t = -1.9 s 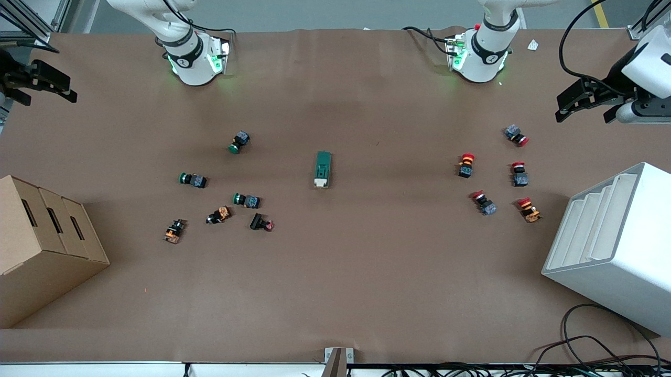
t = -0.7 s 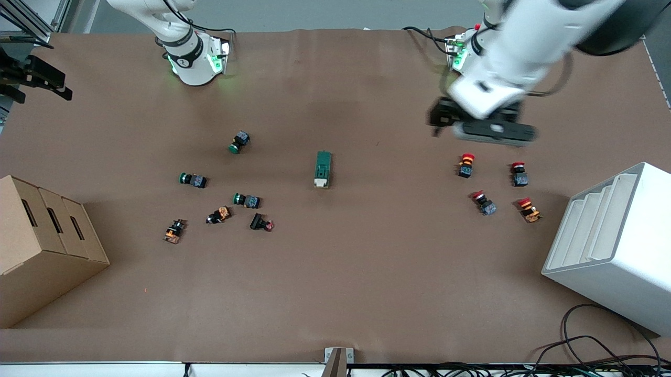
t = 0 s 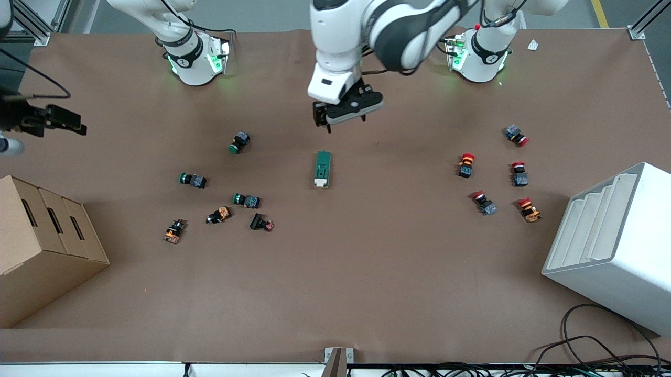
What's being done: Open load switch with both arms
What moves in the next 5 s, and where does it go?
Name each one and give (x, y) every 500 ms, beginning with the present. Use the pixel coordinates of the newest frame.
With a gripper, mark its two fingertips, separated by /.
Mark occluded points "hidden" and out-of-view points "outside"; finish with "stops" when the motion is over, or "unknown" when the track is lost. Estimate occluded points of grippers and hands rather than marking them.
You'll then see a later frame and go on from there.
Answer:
robot's left gripper: (330, 130)/(362, 119) (315, 141)/(343, 130) (316, 142)/(342, 133) (316, 148)/(342, 142) (313, 150)/(338, 147) (313, 147)/(338, 145) (313, 151)/(338, 149) (314, 158)/(339, 157) stops
robot's right gripper: (44, 132)/(84, 130) (67, 151)/(104, 149) (113, 160)/(145, 166) (222, 150)/(248, 170) (295, 154)/(308, 179) (308, 163)/(316, 189) (312, 164)/(320, 190) (314, 160)/(321, 185) (311, 138)/(320, 164) (310, 131)/(318, 156) (313, 133)/(322, 158)

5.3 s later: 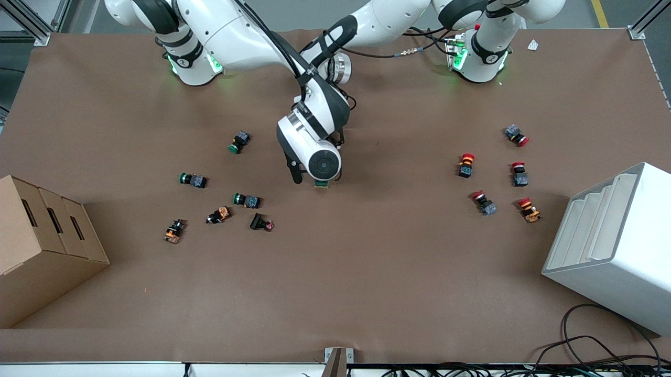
robot's left gripper: (310, 159)/(335, 158) (310, 159)/(335, 158) (310, 159)/(335, 158) (304, 163)/(330, 160) (299, 165)/(328, 158) (311, 163)/(345, 154) (367, 173)/(405, 163) (445, 173)/(486, 164) (539, 153)/(584, 149) (563, 120)/(608, 116) (568, 116)/(612, 112)
robot's right gripper: (314, 134)/(322, 159) (312, 138)/(321, 163) (234, 163)/(257, 185) (133, 179)/(170, 187) (56, 180)/(96, 182) (52, 181)/(93, 181) (53, 179)/(93, 178) (55, 178)/(95, 177) (49, 176)/(91, 175) (41, 167)/(82, 166) (37, 146)/(79, 146)

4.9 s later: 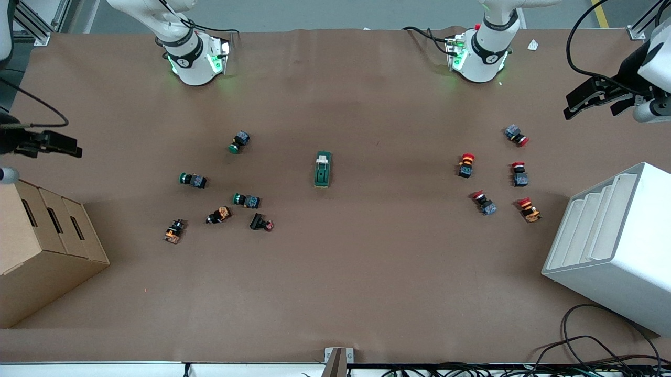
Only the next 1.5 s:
robot's right gripper: (38, 154)/(80, 154) (32, 127)/(75, 126) (24, 114)/(69, 112) (21, 109)/(68, 108)

